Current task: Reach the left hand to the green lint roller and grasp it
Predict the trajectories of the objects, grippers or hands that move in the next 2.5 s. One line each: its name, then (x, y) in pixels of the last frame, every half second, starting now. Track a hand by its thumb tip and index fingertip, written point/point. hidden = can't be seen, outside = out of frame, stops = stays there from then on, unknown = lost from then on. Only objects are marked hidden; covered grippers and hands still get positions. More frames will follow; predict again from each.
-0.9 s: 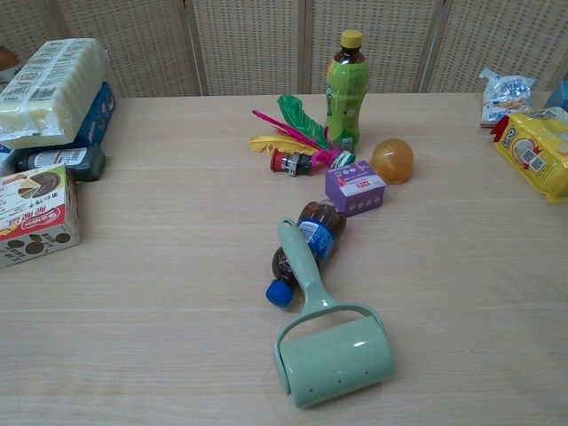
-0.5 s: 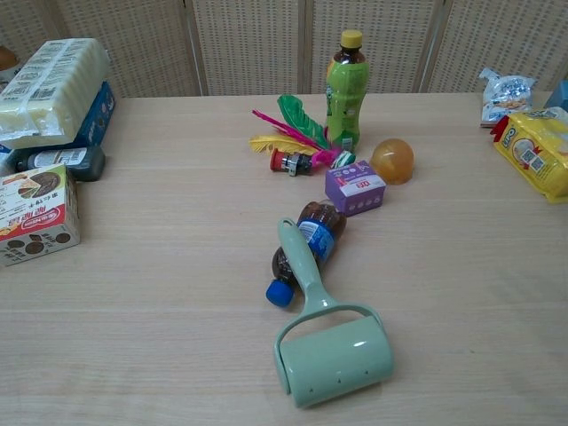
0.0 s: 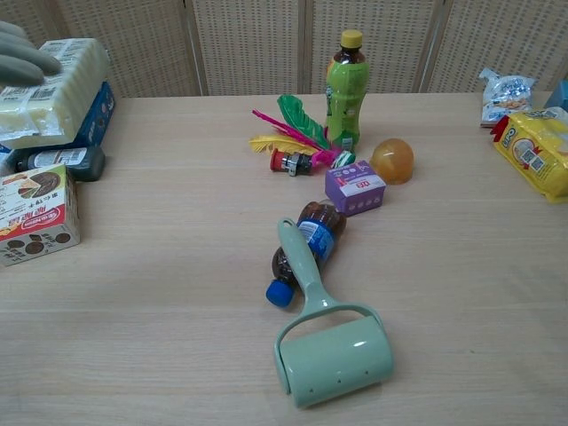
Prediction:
green lint roller: (330, 337) (330, 337) (330, 337) (330, 337) (334, 340) (337, 321)
robot hand: (0, 160)/(42, 78) (93, 276)/(217, 206) (187, 311)/(322, 268) (252, 306)/(380, 266) (292, 305)/(365, 285) (301, 291)/(329, 275)

